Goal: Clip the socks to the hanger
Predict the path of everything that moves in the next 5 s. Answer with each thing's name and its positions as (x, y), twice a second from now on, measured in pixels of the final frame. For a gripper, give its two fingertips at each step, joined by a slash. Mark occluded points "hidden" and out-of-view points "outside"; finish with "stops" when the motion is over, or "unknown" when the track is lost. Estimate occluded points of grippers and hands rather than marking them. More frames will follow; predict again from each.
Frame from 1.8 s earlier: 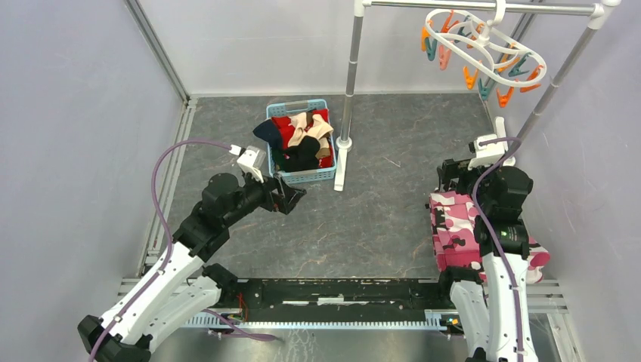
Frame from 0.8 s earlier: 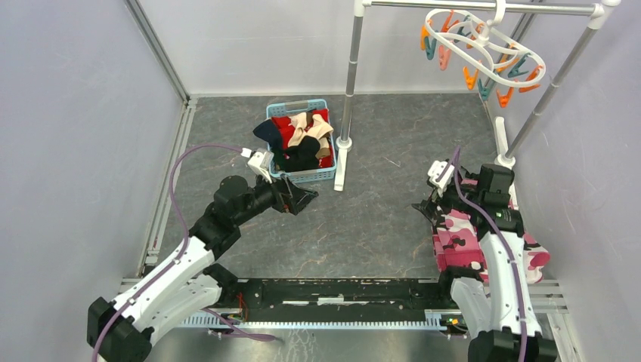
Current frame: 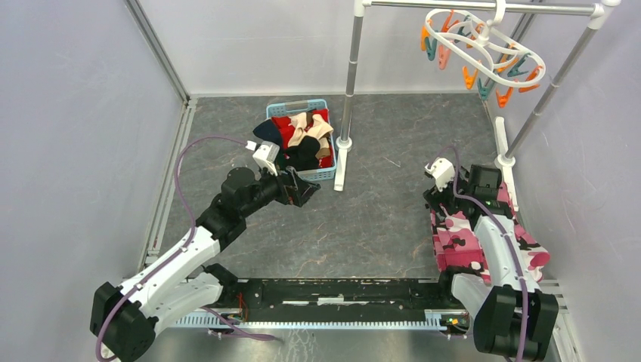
black sock with white stripes: (302, 153) hidden hidden hidden (299, 152) (321, 152) (350, 153) (370, 182) (378, 183) (385, 184) (389, 187)
black sock with white stripes: (303, 163) (303, 163) (303, 163) (303, 163) (314, 168) (317, 171) (317, 172) hidden hidden (317, 168) (317, 168)
robot's left gripper: (298, 178)/(318, 184) (295, 132)/(316, 135) (304, 146)/(322, 153) (310, 150)/(310, 150) (301, 121)/(301, 121) (306, 109)/(306, 109) (340, 125)/(340, 125) (374, 167)/(374, 167) (385, 169)/(385, 169) (397, 167)/(397, 167) (398, 163)/(398, 163)
robot's right gripper: (430, 205)/(446, 190) (415, 205)/(427, 185) (415, 207)/(427, 187) (414, 208)/(426, 188) (409, 218)/(417, 195) (407, 220)/(414, 197) (405, 221)/(409, 192) (402, 223)/(406, 190) (400, 225)/(404, 192) (395, 225)/(398, 195) (387, 206)/(387, 206)

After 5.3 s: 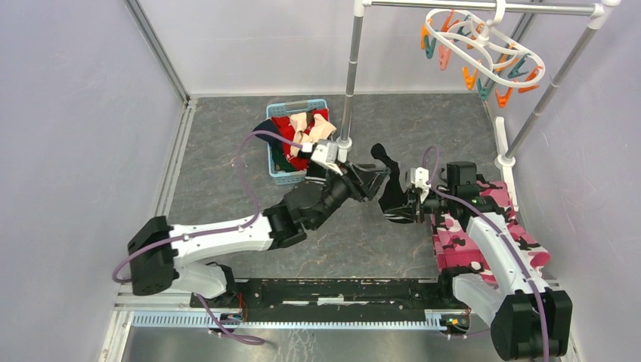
black sock with white stripes: (392, 189) (401, 205) (411, 198) (412, 198) (412, 200) (412, 201) (410, 202) (407, 204) (393, 207) (369, 208) (372, 206)
robot's left gripper: (376, 165)/(388, 168) (341, 198)/(354, 226) (369, 208)/(376, 237) (383, 216)/(391, 241) (376, 210)/(388, 239) (389, 216)/(398, 236) (398, 206)/(406, 220) (402, 214)/(402, 214) (386, 212)/(386, 212) (371, 198)/(371, 198) (379, 190)/(379, 190)
robot's right gripper: (385, 209)/(385, 209) (388, 204)/(388, 204) (401, 195)/(401, 195) (400, 201)/(400, 201) (400, 201)/(400, 201) (400, 201)/(400, 201) (400, 201)/(400, 201) (400, 202)/(400, 200) (400, 209)/(401, 192) (407, 209)/(411, 175) (398, 213)/(399, 180)

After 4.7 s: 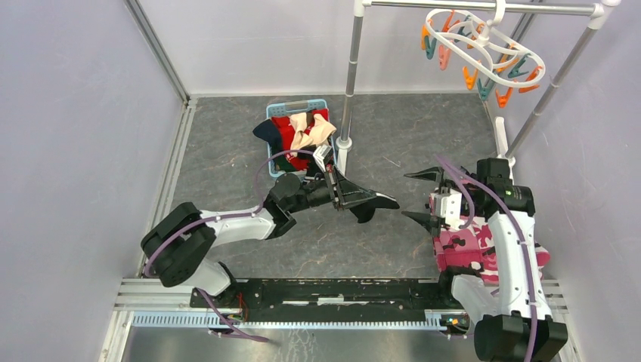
black sock with white stripes: (369, 205) (374, 207) (379, 212) (382, 216) (379, 218) (378, 218) (378, 217) (376, 222) (371, 220) (373, 214) (377, 211)
robot's left gripper: (376, 194)/(376, 194) (382, 190)/(382, 190) (385, 192)/(385, 191) (345, 193)/(350, 211) (365, 200)/(371, 224) (372, 197)/(377, 210) (378, 204)/(378, 204) (377, 210)/(377, 210) (366, 205)/(366, 205) (374, 202)/(374, 202) (381, 194)/(381, 194)
robot's right gripper: (402, 211)/(404, 176) (396, 210)/(397, 181) (394, 196)/(394, 196) (393, 200)/(393, 200) (387, 204)/(387, 204) (386, 204)/(386, 204) (387, 205)/(386, 196) (397, 190)/(401, 175) (419, 176)/(435, 146) (457, 145)/(490, 125) (490, 119)/(526, 104)

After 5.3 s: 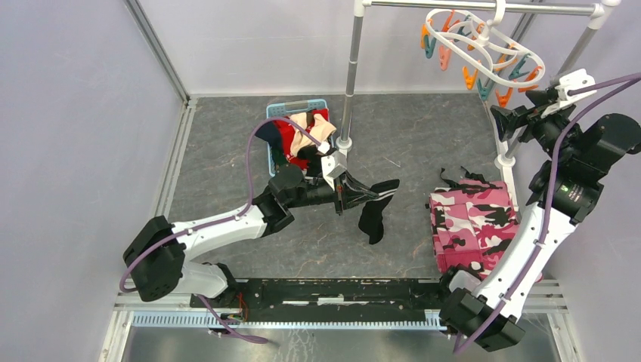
black sock with white stripes: (376, 210) (374, 209) (373, 209) (373, 208) (373, 209) (374, 211) (378, 209) (383, 205) (393, 198) (433, 171) (454, 162)
robot's left gripper: (379, 194)/(379, 194) (377, 193)/(377, 193) (377, 194)/(377, 194) (377, 193)/(377, 193) (377, 194)/(377, 194) (378, 196)/(378, 196) (377, 197)/(377, 197) (377, 196)/(377, 196) (397, 177)/(397, 177) (437, 154)/(437, 154) (458, 143)/(458, 143)
robot's right gripper: (496, 105)/(529, 91) (494, 98)/(524, 89) (493, 97)/(519, 90) (494, 91)/(517, 85) (500, 87)/(518, 83) (503, 86)/(524, 82) (503, 87)/(525, 82) (512, 85)/(518, 84) (508, 87)/(512, 86) (494, 96)/(497, 95) (491, 96)/(494, 96)

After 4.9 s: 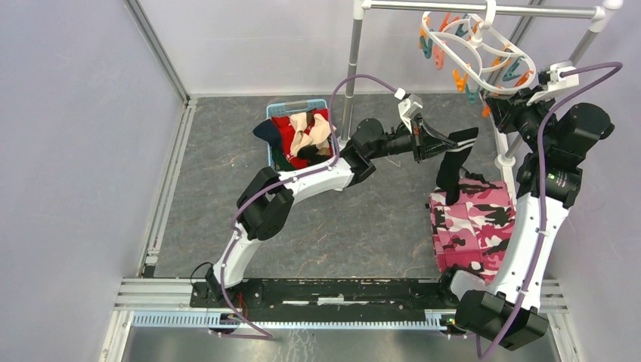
black sock with white stripes: (454, 163) (457, 153) (455, 153) (449, 163) (444, 148) (453, 144) (459, 150) (461, 151) (464, 150) (470, 150) (470, 146)
robot's left gripper: (457, 144)/(457, 144) (460, 135)/(460, 135) (459, 131)/(459, 131) (455, 145)/(455, 145) (450, 132)/(450, 132) (460, 126)/(460, 126) (467, 132)/(467, 132) (474, 134)/(474, 134) (477, 131)/(477, 131) (482, 133)/(482, 133) (483, 132)/(483, 132)
robot's right gripper: (491, 96)/(495, 96) (488, 96)/(491, 96) (480, 97)/(484, 96) (479, 97)/(482, 96) (480, 97)/(483, 96) (480, 97)/(483, 96) (479, 97)/(483, 96) (480, 97)/(483, 96) (481, 97)/(484, 96) (484, 97)/(487, 96) (479, 100)/(492, 97)

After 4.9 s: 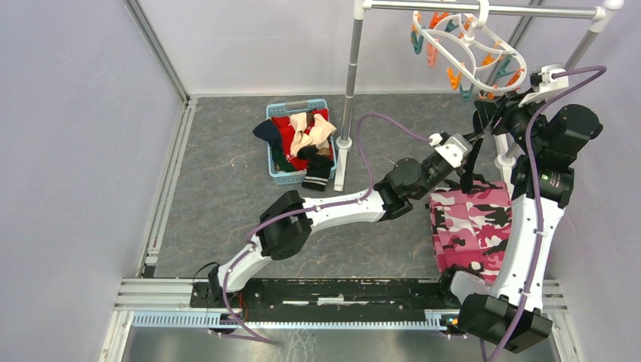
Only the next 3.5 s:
black sock with white stripes: (473, 148) (454, 129) (456, 134) (451, 137) (445, 128) (444, 132) (439, 137) (413, 146)
white hanger with coloured clips: (468, 50) (464, 48) (465, 50) (466, 50) (464, 49) (465, 51) (463, 54) (432, 57)
blue basket of socks: (301, 141) (301, 141) (301, 141) (301, 141) (301, 141) (301, 141) (298, 142) (275, 145)
metal clothes rack: (451, 85) (451, 85) (451, 85) (451, 85) (451, 85) (451, 85) (446, 86) (416, 91)
robot's left gripper: (483, 132)/(483, 132) (460, 139)/(477, 157) (396, 174)/(412, 206) (335, 164)/(355, 177) (331, 131)/(351, 142) (340, 104)/(360, 115) (343, 106)/(349, 108) (312, 117)/(319, 119)
robot's right gripper: (479, 100)/(491, 97) (477, 109)/(512, 102) (454, 151)/(487, 127) (426, 205)/(443, 178) (421, 214)/(434, 187) stops

